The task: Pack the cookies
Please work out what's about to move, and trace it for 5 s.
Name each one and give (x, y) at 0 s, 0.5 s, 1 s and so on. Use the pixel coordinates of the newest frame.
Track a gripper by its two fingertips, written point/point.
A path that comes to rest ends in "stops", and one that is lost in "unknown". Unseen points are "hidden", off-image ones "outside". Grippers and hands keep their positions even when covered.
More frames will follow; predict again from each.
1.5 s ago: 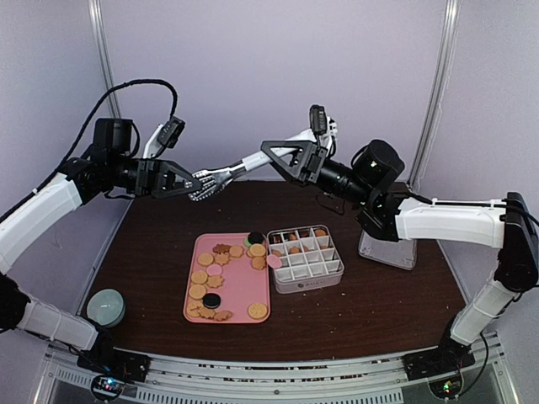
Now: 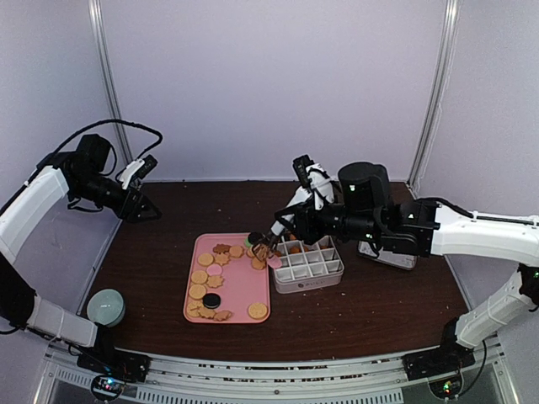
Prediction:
white-handled metal tongs: (286, 219) (280, 224) (276, 227) (283, 223) (290, 219) (300, 223) (306, 224) (305, 222) stops
round pink cookie: (274, 261) (274, 261) (275, 262) (277, 259) (285, 262) (285, 262) (285, 262) (285, 261) (283, 261) stops
robot's right gripper: (276, 216)/(286, 211) (256, 233)/(265, 227) (264, 230)/(273, 225) (272, 226)/(281, 220) (277, 221)/(286, 215) (293, 226)/(308, 219) (296, 219)/(308, 216) (297, 216)/(308, 213) (294, 216)/(305, 214) stops

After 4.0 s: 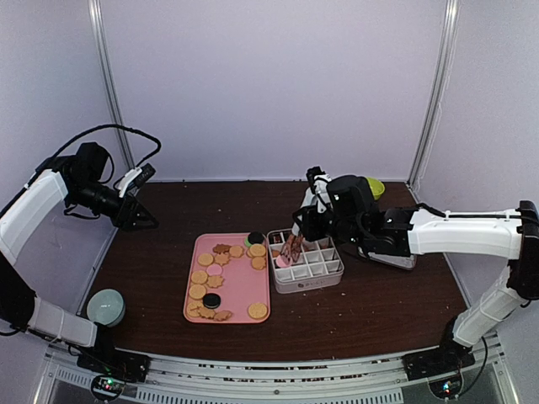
white-handled metal tongs: (304, 221) (303, 222) (301, 222) (300, 220) (295, 219) (280, 221) (279, 223) (265, 225) (258, 230) (254, 233) (251, 235)
round pink cookie: (283, 261) (281, 261) (279, 262) (278, 262) (275, 262) (271, 262) (269, 262) (269, 262) (269, 263) hidden hidden
robot's right gripper: (294, 216)/(305, 214) (295, 214)/(303, 213) (291, 216)/(302, 214) (291, 214)/(300, 212) (288, 216)/(296, 214) (267, 212)/(275, 208) (267, 220)/(279, 213) (253, 221)/(265, 214) (246, 228)/(257, 220) (241, 233)/(252, 224) (239, 238)/(250, 228)

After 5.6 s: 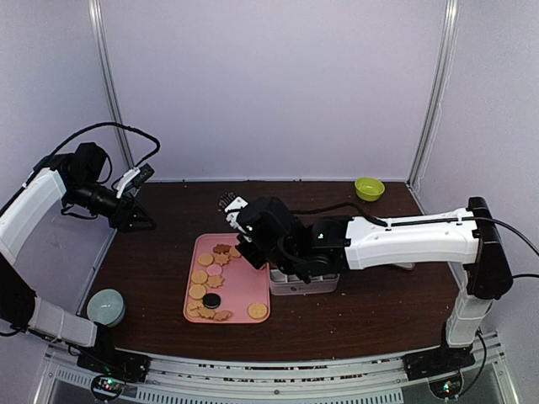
white-handled metal tongs: (251, 235) (258, 238) (263, 236) (269, 240) (261, 272) (231, 328) (231, 329) (231, 331) (236, 319) (251, 281) (250, 220)
black sandwich cookie: (211, 300) (211, 300) (211, 300) (211, 300) (212, 300) (215, 300) (216, 300) (216, 300) (217, 299) (219, 296) (221, 295)
tan scalloped cookie: (222, 316) (222, 316) (222, 316) (222, 316) (223, 315) (223, 314) (223, 314) (223, 314) (226, 312) (235, 306) (242, 301)
robot's left gripper: (150, 218)/(155, 226) (151, 218)/(156, 226) (151, 218)/(156, 225) (151, 218)/(156, 225) (151, 219)/(156, 226) (176, 242)/(176, 252) (194, 280)/(187, 296) (212, 294)/(205, 303) (209, 296)/(207, 299) (207, 292)/(207, 292) (200, 246)/(200, 247)
robot's right gripper: (244, 233)/(252, 225) (250, 236)/(257, 229) (255, 233)/(260, 226) (255, 227)/(268, 214) (262, 197)/(272, 190) (258, 243)/(271, 234) (274, 282)/(284, 275) (313, 256)/(325, 251) (314, 254)/(325, 250) (313, 250)/(328, 245) (308, 225)/(336, 217)

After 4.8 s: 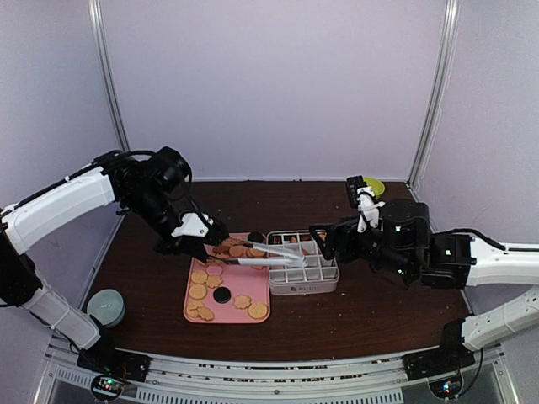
white-handled metal tongs: (261, 255) (244, 204) (239, 193) (240, 201) (239, 209) (238, 210) (237, 211) (236, 212) (236, 214) (239, 223) (245, 238)
robot's left gripper: (205, 259)/(205, 259) (203, 236)/(203, 236) (203, 239)/(203, 239) (201, 245)/(201, 245) (199, 251)/(199, 251) (197, 253)/(197, 253) (197, 253)/(197, 253) (197, 254)/(197, 254) (196, 255)/(196, 256) (198, 252)/(196, 255) (175, 221)/(178, 237)
robot's right gripper: (310, 229)/(338, 221) (269, 221)/(292, 208) (254, 185)/(267, 178) (242, 192)/(249, 184) (246, 201)/(251, 196) (240, 200)/(244, 197) (243, 198)/(246, 195) (242, 192)/(244, 190) (241, 201)/(244, 198) (241, 201)/(244, 198) (246, 231)/(252, 226)

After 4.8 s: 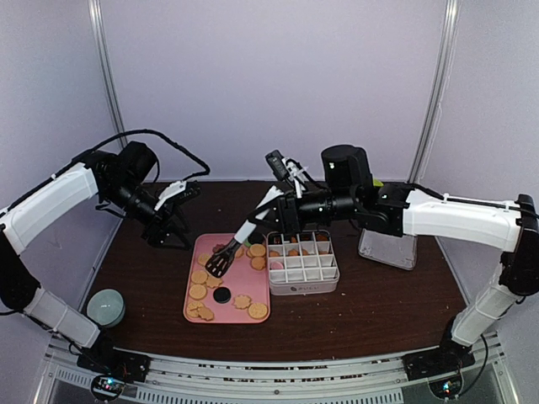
white-handled metal tongs: (243, 233) (248, 249) (250, 262) (247, 267) (244, 271) (241, 276) (243, 265) (269, 230) (297, 220) (296, 226) (296, 229)
tan scalloped cookie: (242, 301) (242, 301) (242, 301) (241, 303) (240, 304) (239, 306) (240, 293) (262, 260) (291, 248) (292, 257) (293, 263)
robot's left gripper: (190, 231)/(189, 247) (162, 216)/(167, 232) (162, 219)/(167, 235) (162, 220)/(166, 236) stops
robot's right gripper: (248, 219)/(253, 215) (243, 256)/(250, 248) (244, 264)/(253, 256) (240, 267)/(251, 257) (233, 270)/(244, 261) (233, 272)/(243, 262) (232, 274)/(240, 267) (272, 206)/(280, 201) (290, 218)/(298, 213) (290, 224)/(298, 218) (290, 227)/(298, 221)

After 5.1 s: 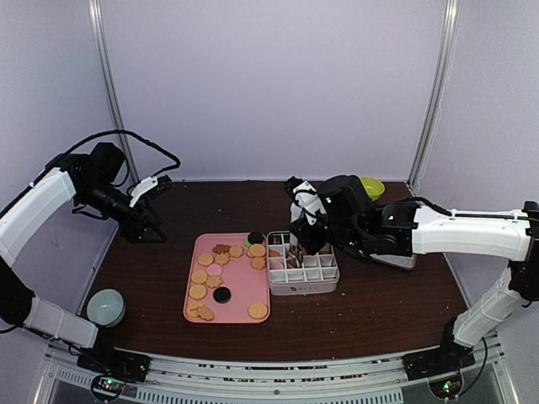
white-handled metal tongs: (296, 229) (278, 212) (260, 196) (237, 210) (216, 224) (220, 227) (225, 234) (233, 236) (241, 237) (234, 228) (228, 221)
robot's left gripper: (162, 224)/(165, 240) (161, 224)/(165, 239) (149, 220)/(155, 233) (145, 228)/(153, 244) stops
robot's right gripper: (290, 227)/(298, 221) (291, 224)/(299, 218) (254, 191)/(261, 186) (208, 218)/(215, 213) (207, 217)/(216, 211) (207, 223)/(218, 216) (220, 229)/(232, 223) (226, 230)/(237, 223) (234, 237)/(244, 230) (229, 226)/(240, 219) (223, 221)/(234, 214)

